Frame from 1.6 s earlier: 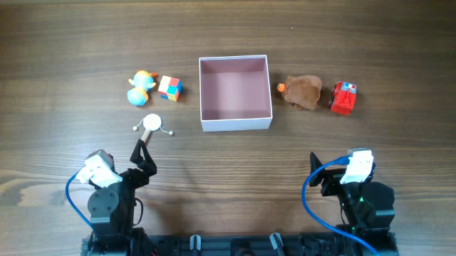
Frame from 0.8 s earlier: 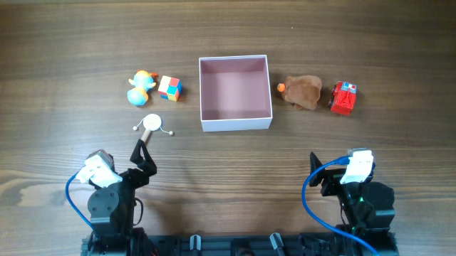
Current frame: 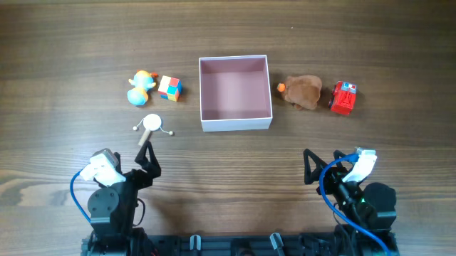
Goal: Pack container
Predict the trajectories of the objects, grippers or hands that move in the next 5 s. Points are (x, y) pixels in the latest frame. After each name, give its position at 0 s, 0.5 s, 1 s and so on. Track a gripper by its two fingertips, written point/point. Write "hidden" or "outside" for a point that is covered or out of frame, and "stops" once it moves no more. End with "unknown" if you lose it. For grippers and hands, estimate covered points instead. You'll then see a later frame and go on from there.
brown plush animal: (301, 92) (301, 92) (301, 92) (301, 92) (301, 92) (301, 93) (298, 86) (263, 64) (233, 79) (227, 85) (224, 85)
robot's left gripper: (118, 153)/(148, 142) (110, 134)/(142, 121) (118, 111)/(150, 96) (121, 115)/(152, 100) stops
robot's right gripper: (306, 150)/(334, 151) (312, 128)/(344, 129) (311, 91)/(347, 96) (292, 77)/(328, 80) (286, 80)/(318, 85) (288, 92)/(312, 97) (303, 85)/(309, 86) (249, 69)/(257, 69) (223, 83)/(231, 83) (213, 85)/(232, 85) (208, 81)/(238, 76)

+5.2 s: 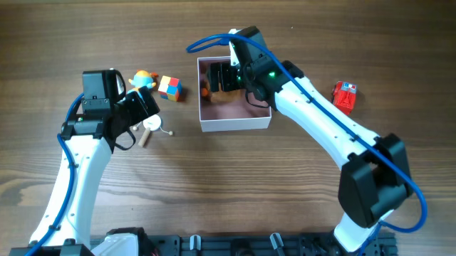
red toy truck: (343, 98) (343, 98) (343, 98) (343, 98) (343, 98) (343, 98) (341, 95) (316, 79) (259, 79) (254, 84) (255, 89)
robot's right gripper: (209, 74)/(240, 68) (281, 72)/(311, 76) (330, 80)/(358, 93) (338, 98)/(364, 112) (338, 101)/(358, 110) (338, 100)/(356, 106) (339, 104)/(353, 108) (308, 77)/(325, 78) (251, 89)/(267, 88) (249, 87)/(264, 87) (247, 87)/(268, 87)

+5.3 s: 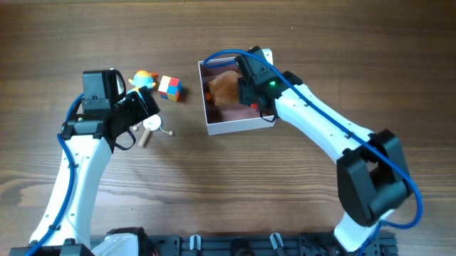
robot's left gripper: (121, 115)/(153, 100) (121, 115)/(153, 100) (121, 115)/(153, 100) (121, 115)/(153, 100) (121, 115)/(153, 100) (121, 115)/(153, 100) (131, 119)/(161, 103) (139, 121)/(171, 111) (139, 81)/(171, 77) (151, 77)/(179, 81) (155, 83)/(180, 88)
robot's right gripper: (246, 87)/(269, 85) (271, 66)/(281, 66) (261, 103)/(261, 103) (255, 102)/(256, 102) (255, 97)/(258, 96) (299, 67)/(315, 68) (334, 81)/(355, 89) (321, 83)/(355, 97) stops

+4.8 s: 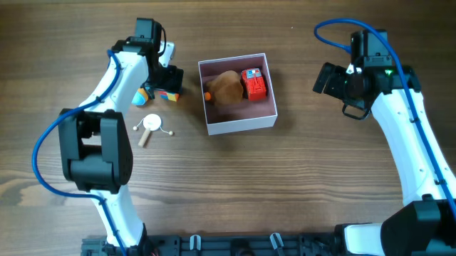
robot's left gripper: (154, 83)/(179, 87) (162, 86)/(185, 91) (160, 88)/(184, 94) (161, 88)/(182, 93) (158, 82)/(182, 87) (158, 78)/(183, 82) (160, 85)/(183, 90) (163, 90)/(180, 94) (161, 83)/(174, 85) (189, 77)/(203, 78) (240, 94)/(255, 93)

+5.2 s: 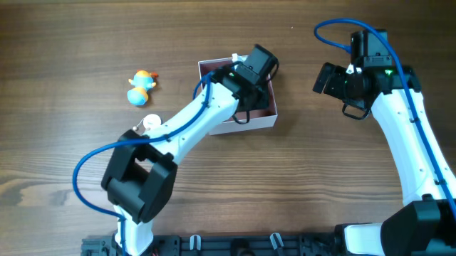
blue and orange toy duck: (142, 87) (142, 87) (142, 87) (142, 87) (142, 87) (142, 87) (156, 84) (180, 77) (204, 70) (219, 88) (229, 108)
robot's left gripper: (248, 100)/(262, 98) (258, 111)/(272, 110) (252, 114)/(271, 113) (245, 113)/(269, 111) (153, 85)/(186, 82) (122, 92)/(149, 92) (134, 99)/(148, 100) (143, 104)/(144, 104) (188, 81)/(189, 81) (227, 100)/(227, 100) (221, 117)/(222, 117)

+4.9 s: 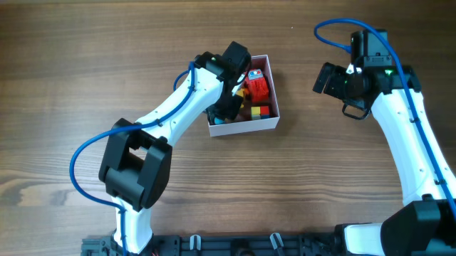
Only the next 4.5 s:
blue and orange toy duck: (229, 107) (226, 110) (224, 107) (222, 100) (225, 110) (229, 114) stops
robot's left gripper: (222, 115)/(223, 115) (214, 119)/(219, 121) (209, 111)/(219, 116) (209, 100)/(221, 106) (208, 110)/(228, 119) (208, 108)/(229, 118) (134, 100)/(169, 102) (136, 129)/(158, 132) (141, 134)/(158, 137) (141, 140)/(156, 143)

